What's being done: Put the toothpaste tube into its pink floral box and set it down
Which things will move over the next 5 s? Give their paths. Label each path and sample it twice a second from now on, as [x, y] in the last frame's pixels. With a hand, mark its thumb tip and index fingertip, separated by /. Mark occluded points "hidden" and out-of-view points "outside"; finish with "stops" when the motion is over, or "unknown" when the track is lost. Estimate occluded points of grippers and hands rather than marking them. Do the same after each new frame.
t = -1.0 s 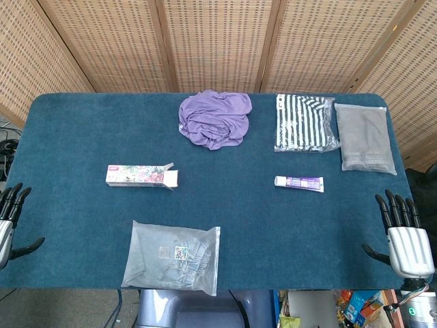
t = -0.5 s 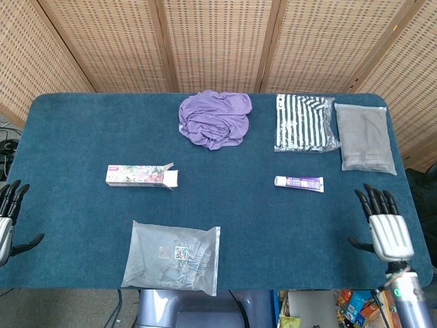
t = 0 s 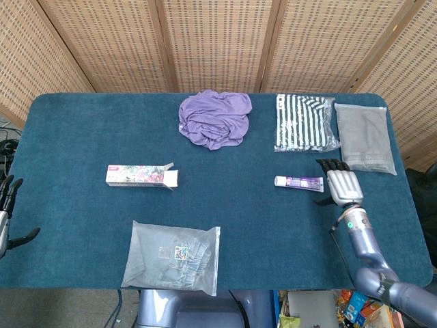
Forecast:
purple toothpaste tube: [299, 183] [299, 183] [299, 183] [299, 184] [298, 184] [302, 183] [309, 184] [312, 182] [309, 175] [302, 157] [292, 150]
pink floral box: [141, 176] [141, 176] [141, 176] [141, 176] [141, 176] [141, 176] [141, 176] [143, 175] [160, 169] [196, 164] [227, 165]
left robot hand: [40, 229]/[22, 180] [40, 227]/[24, 178] [38, 226]/[21, 177] [38, 225]/[20, 177] [47, 219]/[34, 169] [94, 197]/[103, 152] [130, 195]/[143, 154] [135, 190]/[145, 154] [150, 182]/[154, 157] [189, 178]/[191, 152] [219, 179]/[223, 153]
right robot hand: [313, 201]/[316, 161] [298, 193]/[301, 168] [297, 194]/[299, 174] [300, 191]/[303, 177] [301, 191]/[304, 177] [306, 189]/[309, 176] [312, 190]/[315, 175] [316, 189]/[318, 174] [313, 182]/[315, 167] [307, 164]/[306, 146] [299, 156]/[294, 137]

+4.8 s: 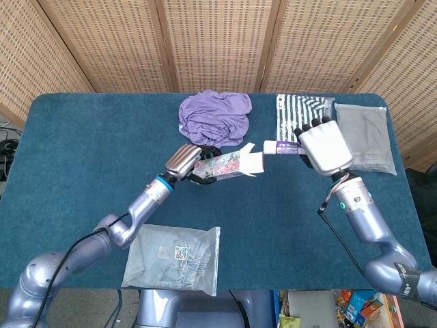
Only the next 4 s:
purple toothpaste tube: [294, 148] [287, 153] [285, 155] [282, 157] hidden hidden hidden hidden hidden
pink floral box: [225, 166] [231, 164] [234, 165] [238, 165] [247, 167] [247, 165] [220, 171] [198, 182] [195, 187]
left robot hand: [216, 180]/[221, 154] [225, 178]/[227, 151] [228, 179]/[231, 151] [233, 180]/[236, 152] [240, 181]/[243, 154] [240, 180]/[242, 152] [210, 183]/[217, 158] [187, 190]/[198, 165] [164, 188]/[175, 153]
right robot hand: [301, 155]/[297, 135] [295, 159]/[289, 140] [290, 161]/[283, 143] [285, 164]/[277, 146] [277, 164]/[266, 141] [293, 153]/[276, 116] [336, 155]/[322, 108] [356, 169]/[349, 118] [360, 186]/[358, 136]

